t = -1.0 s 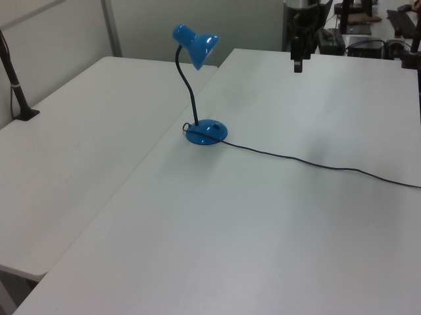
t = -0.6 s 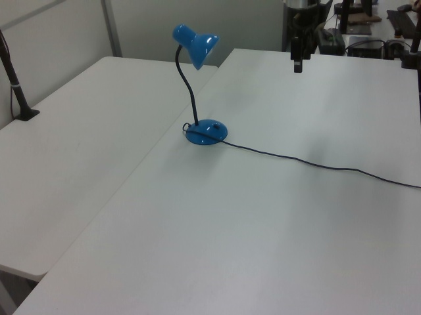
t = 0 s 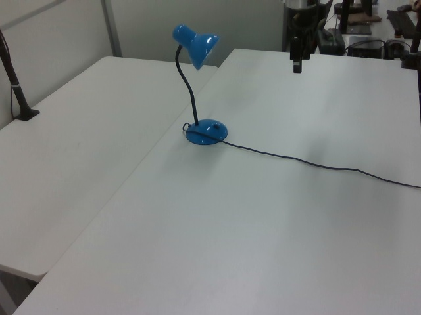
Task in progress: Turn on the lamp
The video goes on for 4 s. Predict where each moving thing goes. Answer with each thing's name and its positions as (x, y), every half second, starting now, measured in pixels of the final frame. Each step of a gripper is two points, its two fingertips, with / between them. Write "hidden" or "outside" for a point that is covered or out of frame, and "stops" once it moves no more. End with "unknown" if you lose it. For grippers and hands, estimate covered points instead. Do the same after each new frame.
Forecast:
gripper: (305, 60)/(297, 72) (289, 69)/(284, 77) (258, 89)/(258, 89) (236, 102)/(236, 102) (221, 117)/(221, 117) (214, 120)/(214, 121) (214, 124)/(214, 124) (211, 123)/(211, 124) (210, 120)/(210, 120)

